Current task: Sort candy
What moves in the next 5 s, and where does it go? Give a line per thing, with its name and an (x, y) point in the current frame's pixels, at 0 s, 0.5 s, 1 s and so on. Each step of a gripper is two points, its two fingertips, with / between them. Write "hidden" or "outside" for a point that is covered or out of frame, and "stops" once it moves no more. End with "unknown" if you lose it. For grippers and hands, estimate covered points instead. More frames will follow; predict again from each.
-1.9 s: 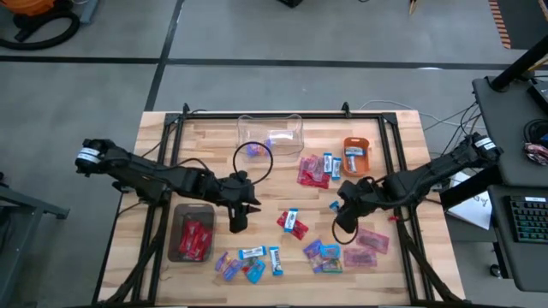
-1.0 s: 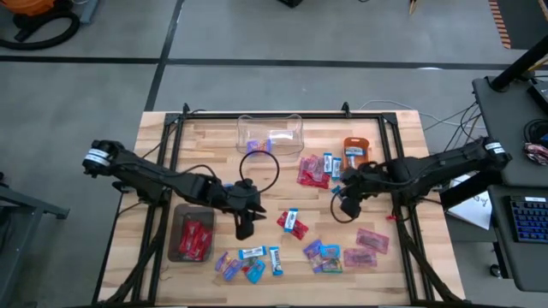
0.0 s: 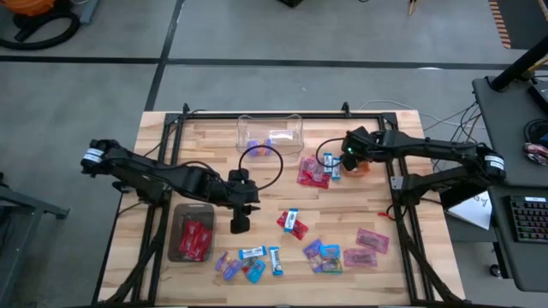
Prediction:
blue and white candy bar: (252, 252) (252, 252) (252, 252) (252, 252) (253, 252) (254, 251) (255, 247) (259, 238) (269, 196) (271, 180) (272, 179)
robot's left gripper: (259, 203)/(259, 208) (268, 209)/(269, 213) (258, 239)/(259, 248) (251, 245)/(251, 258) (250, 245)/(250, 258) (251, 243)/(251, 256) (250, 240)/(250, 246) (252, 236)/(251, 237) (263, 186)/(264, 186) (269, 180)/(270, 181) (270, 179)/(271, 180)
robot's right gripper: (358, 150)/(361, 148) (346, 163)/(350, 159) (342, 192)/(345, 187) (342, 194)/(345, 189) (343, 190)/(346, 185) (342, 187)/(345, 182) (341, 185)/(344, 180) (334, 182)/(337, 176) (294, 187)/(295, 180) (276, 179)/(279, 173) (275, 175)/(277, 169)

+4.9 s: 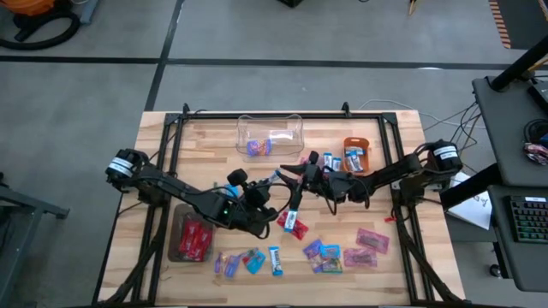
robot's left gripper: (270, 180)/(270, 180) (272, 179)/(273, 180) (272, 181)/(277, 189) (266, 196)/(269, 205) (255, 199)/(258, 206) (241, 188)/(246, 197) (233, 187)/(238, 196) (229, 189)/(235, 197) (232, 193)/(233, 194) (253, 204)/(253, 204) (239, 198)/(243, 206)
robot's right gripper: (277, 172)/(280, 166) (273, 177)/(274, 174) (287, 169)/(288, 168) (356, 152)/(358, 152) (352, 155)/(362, 151) (341, 153)/(351, 149) (341, 153)/(351, 149) (341, 153)/(351, 149) (342, 154)/(352, 150) (342, 157)/(352, 152) (340, 163)/(349, 157)

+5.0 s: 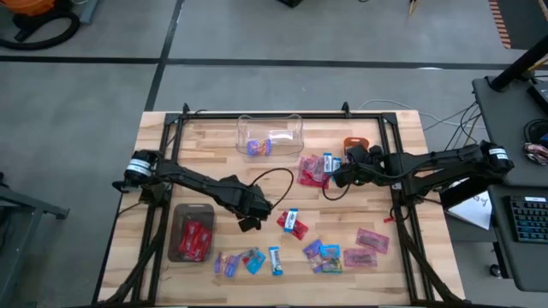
blue and green candy packet: hidden hidden hidden hidden (291, 206) (294, 206) (293, 205) (289, 196) (289, 161) (288, 138) (283, 141)
robot's left gripper: (239, 198)/(243, 206) (233, 194)/(238, 204) (239, 200)/(239, 200) (260, 202)/(260, 202) (284, 210)/(284, 210) (287, 209)/(287, 209) (288, 207)/(288, 207) (278, 198)/(278, 198) (258, 184)/(258, 184) (251, 196)/(251, 196) (250, 195)/(250, 195)
robot's right gripper: (340, 163)/(349, 157) (339, 163)/(349, 157) (339, 163)/(348, 157) (331, 179)/(338, 170) (306, 210)/(306, 197) (295, 213)/(295, 200) (292, 201)/(292, 201) (288, 188)/(288, 188) (290, 150)/(290, 150) (290, 125)/(290, 125) (276, 124)/(276, 124)

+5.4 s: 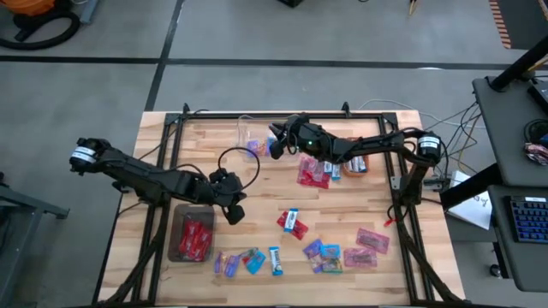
robot's left gripper: (245, 196)/(245, 196) (244, 209)/(244, 209) (252, 229)/(252, 229) (273, 227)/(273, 231) (286, 219)/(286, 229) (286, 220)/(286, 230) (286, 218)/(287, 227) (286, 217)/(287, 224) (286, 219)/(286, 219) stops
robot's right gripper: (271, 125)/(273, 123) (276, 144)/(280, 138) (301, 189)/(301, 183) (319, 219)/(319, 208) (324, 224)/(324, 213) (324, 219)/(326, 208) (322, 220)/(323, 210) (316, 218)/(317, 207) (311, 216)/(313, 206) (302, 222)/(302, 211) (297, 216)/(297, 207)

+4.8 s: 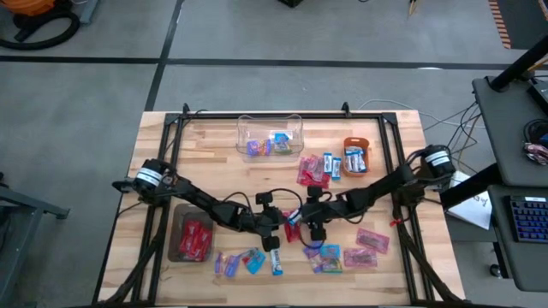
blue and white candy bar: (296, 216) (295, 212) (295, 213) (294, 212) (293, 211) (292, 209) (292, 206) (318, 181) (352, 151) stops
robot's left gripper: (286, 218)/(286, 218) (284, 215)/(284, 215) (277, 210)/(277, 210) (275, 213)/(275, 213) (274, 215)/(274, 215) (275, 215)/(275, 215) (275, 214)/(275, 214) (266, 205)/(266, 205) (264, 205)/(264, 205) (266, 206)/(266, 206) (271, 214)/(271, 214)
robot's right gripper: (299, 220)/(298, 210) (298, 211)/(298, 208) (297, 208)/(297, 208) (299, 214)/(297, 207) (297, 217)/(294, 205) (296, 215)/(293, 207) (294, 211)/(293, 208) (300, 191)/(300, 187) (361, 150)/(364, 149) (357, 150)/(366, 148) (336, 164)/(344, 158)

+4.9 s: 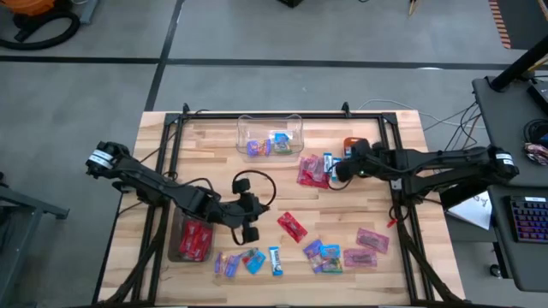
red candy packet: (292, 227) (292, 227) (292, 227) (292, 227) (293, 226) (291, 224) (263, 216) (221, 218) (209, 222) (198, 226) (191, 228)
robot's left gripper: (269, 209)/(269, 209) (272, 210)/(273, 217) (286, 213)/(285, 226) (293, 221)/(291, 232) (291, 222)/(289, 231) (289, 225)/(289, 225) (263, 214)/(263, 214) (195, 219)/(195, 219) (183, 217)/(185, 220) (202, 215)/(204, 223) (254, 227)/(252, 234)
robot's right gripper: (341, 160)/(350, 154) (329, 188)/(334, 179) (329, 194)/(334, 184) (329, 194)/(333, 184) (329, 194)/(333, 184) (329, 194)/(333, 184) (328, 191)/(333, 181) (324, 193)/(329, 184) (323, 194)/(328, 184) (322, 189)/(327, 180) (323, 180)/(329, 172)

